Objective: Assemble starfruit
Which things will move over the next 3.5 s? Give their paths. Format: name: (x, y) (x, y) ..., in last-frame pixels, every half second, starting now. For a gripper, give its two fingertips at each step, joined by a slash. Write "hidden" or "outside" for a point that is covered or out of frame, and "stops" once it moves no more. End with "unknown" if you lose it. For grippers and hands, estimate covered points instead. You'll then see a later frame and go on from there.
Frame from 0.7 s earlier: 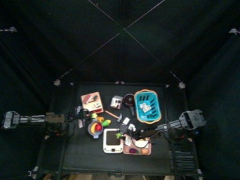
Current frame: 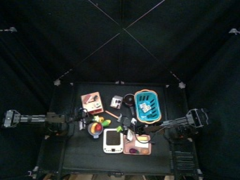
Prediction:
pale green toy starfruit half: (96, 118) (98, 122) (101, 126) (103, 129) (105, 129) stops
bright green toy starfruit half: (120, 129) (120, 127) (120, 125) (117, 126) (113, 127) (111, 127) (110, 129) (110, 131)
left gripper: (94, 116)/(94, 121) (97, 120)/(97, 125) (100, 124)/(99, 129) (103, 126)/(101, 131) (105, 127)/(104, 132) stops
right gripper: (120, 126)/(121, 131) (120, 124)/(121, 129) (120, 122)/(121, 128) (118, 123)/(119, 128) (114, 124)/(115, 129) (112, 124)/(113, 130) (111, 126)/(112, 132) (110, 128)/(111, 133)

